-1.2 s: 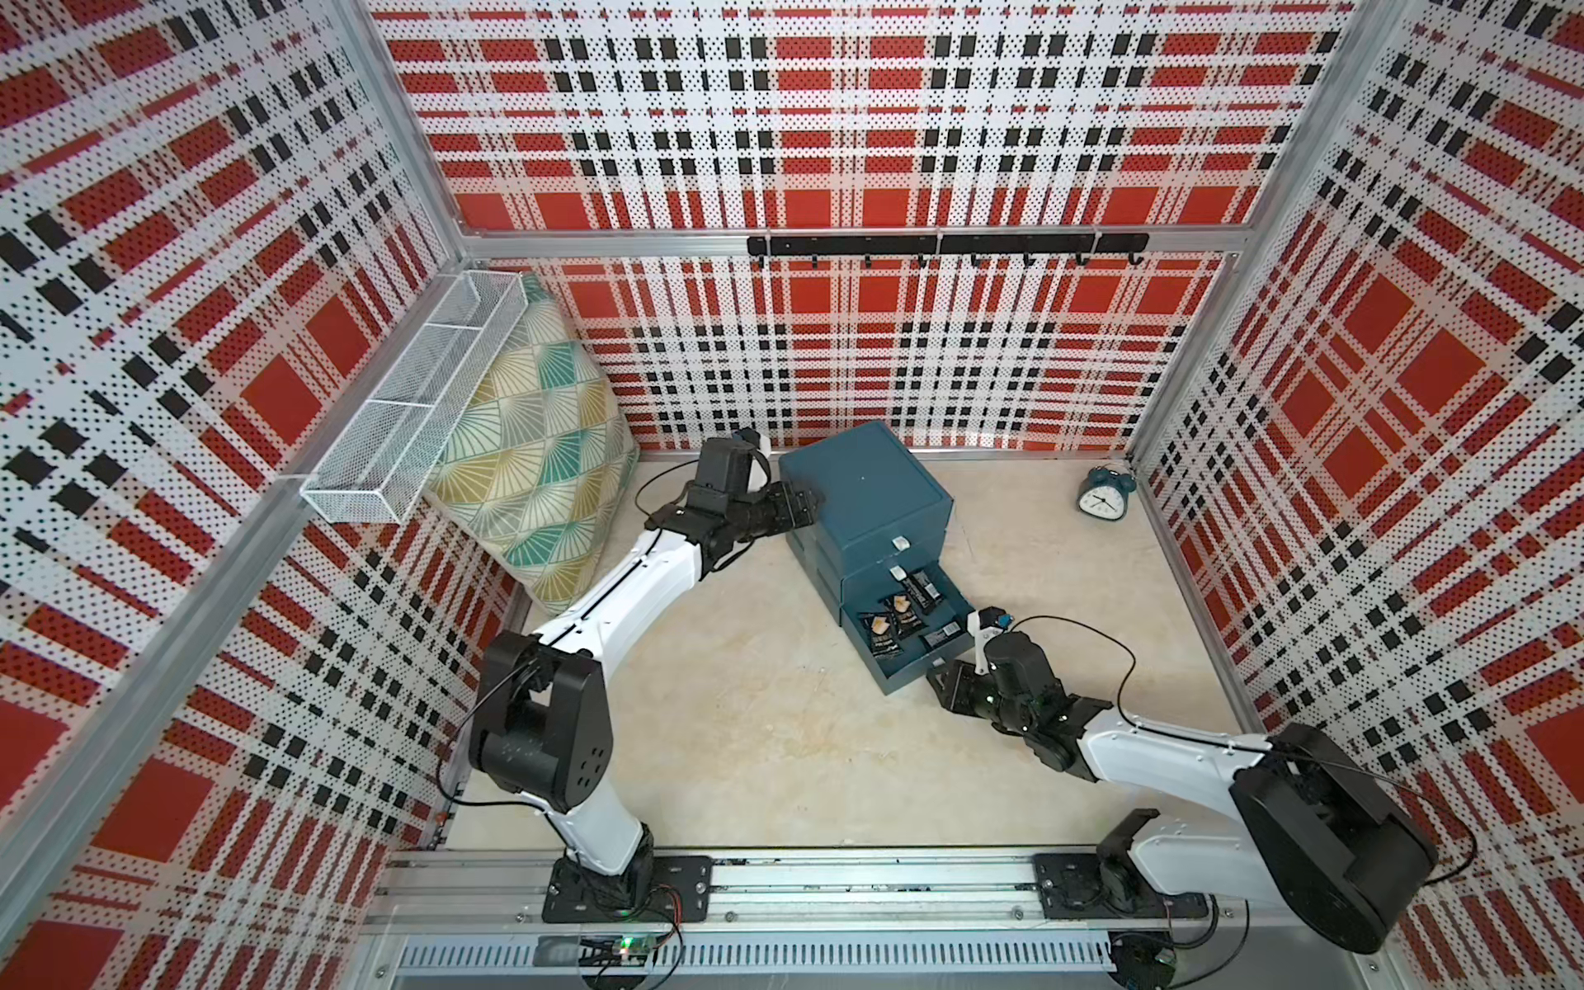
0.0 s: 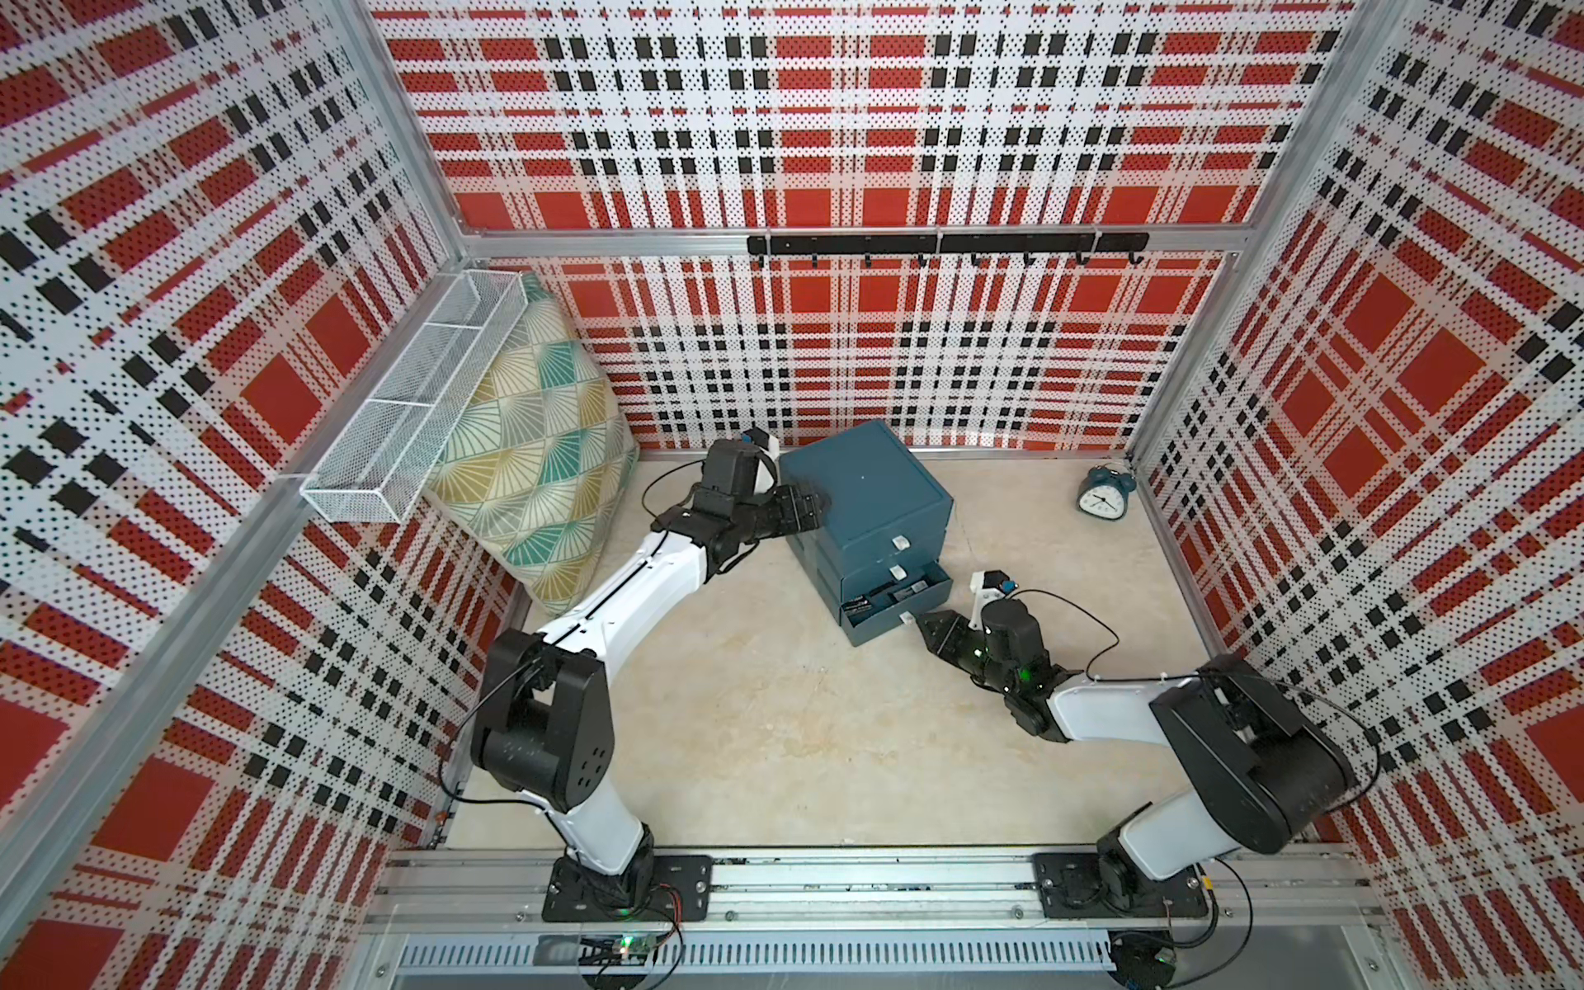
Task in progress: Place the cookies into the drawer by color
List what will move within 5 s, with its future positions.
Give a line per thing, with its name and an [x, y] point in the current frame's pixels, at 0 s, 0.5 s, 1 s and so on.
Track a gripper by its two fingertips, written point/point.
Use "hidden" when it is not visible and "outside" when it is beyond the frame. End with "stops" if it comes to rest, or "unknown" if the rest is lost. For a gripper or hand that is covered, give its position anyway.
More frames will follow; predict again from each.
teal drawer cabinet: [869, 520] [869, 520] [869, 520] [869, 520] [869, 520] [869, 520] [868, 522] [868, 530] [876, 549] [882, 554] [888, 564]
robot's left gripper: [786, 511]/[831, 502] [794, 514]/[839, 505] [802, 519]/[847, 512] [802, 519]/[848, 512] [782, 501]/[833, 496] [773, 487]/[820, 480] [785, 506]/[821, 496] [807, 519]/[838, 512] [814, 523]/[846, 517] [822, 529]/[857, 525] [813, 545]/[857, 541]
robot's right gripper: [917, 618]/[927, 624] [888, 590]/[893, 595] [896, 589]/[901, 593] [893, 591]/[897, 597] [919, 544]/[954, 561] [927, 457]/[978, 464] [909, 474]/[943, 477] [918, 510]/[941, 513] [931, 544]/[962, 545] [919, 537]/[950, 538] [923, 557]/[970, 554]

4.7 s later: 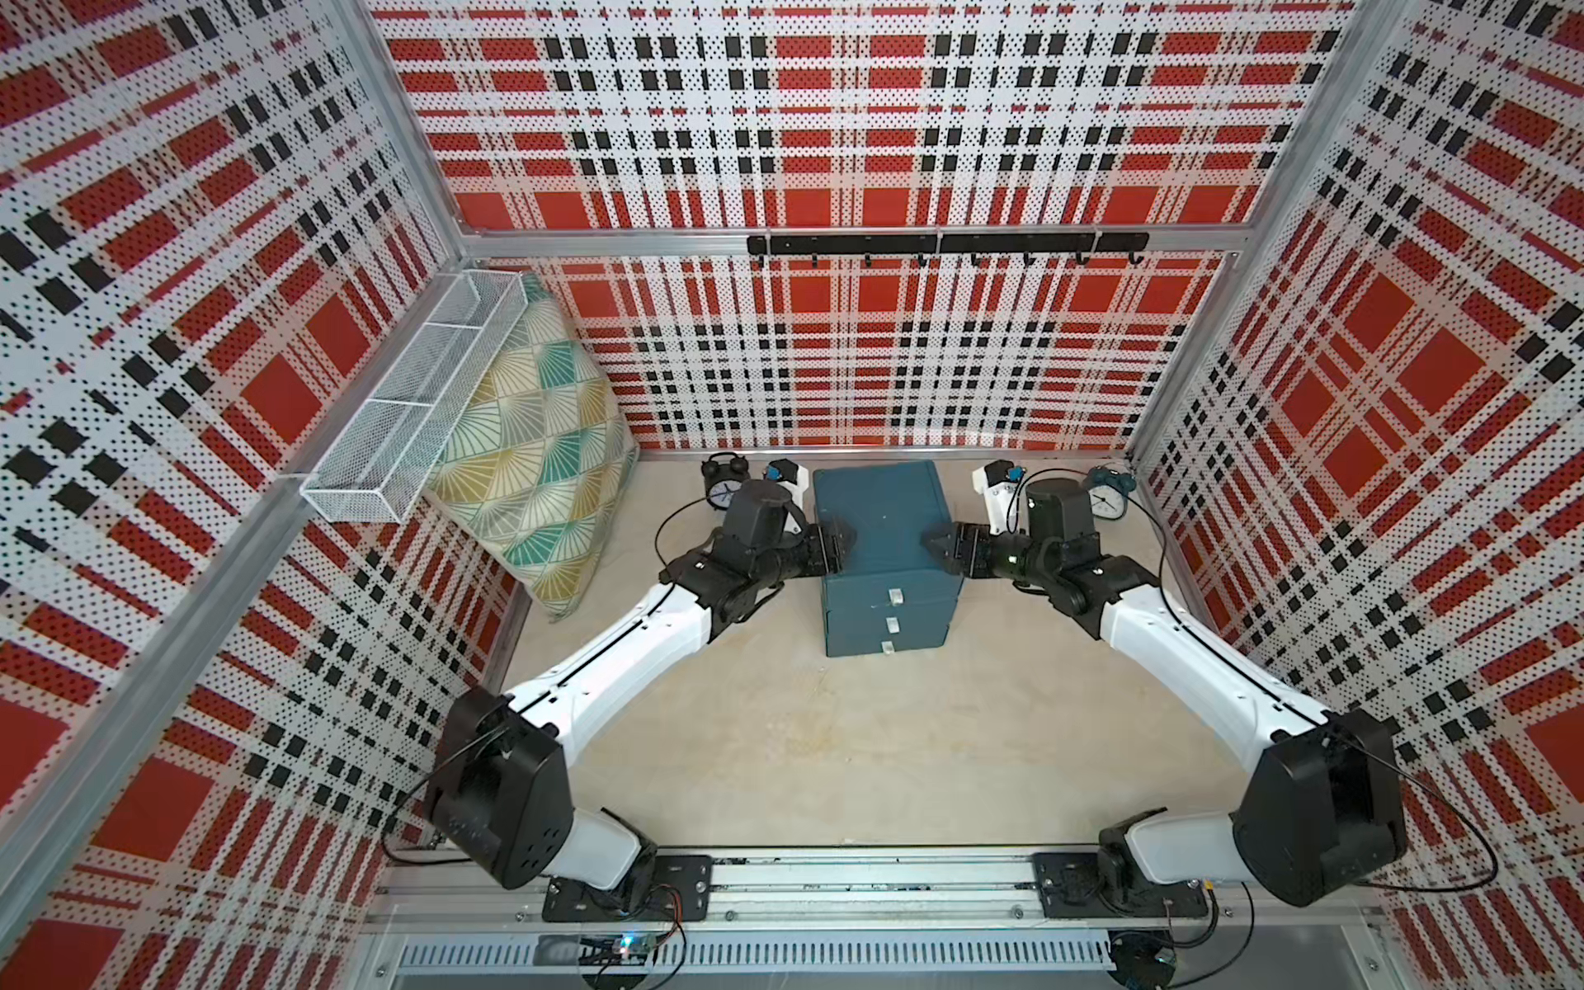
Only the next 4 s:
robot's left gripper: [821, 541]/[858, 537] [800, 534]/[857, 529] [786, 564]/[849, 569] [689, 578]/[745, 559] [604, 597]/[659, 567] [596, 613]/[654, 595] [612, 584]/[674, 576] stops
robot's right gripper: [920, 541]/[950, 542] [941, 554]/[992, 547] [981, 607]/[1030, 589] [999, 601]/[1061, 593] [1062, 579]/[1125, 594] [1068, 594]/[1130, 614] [1073, 580]/[1136, 599] [1038, 571]/[1101, 577] [1036, 571]/[1098, 575]

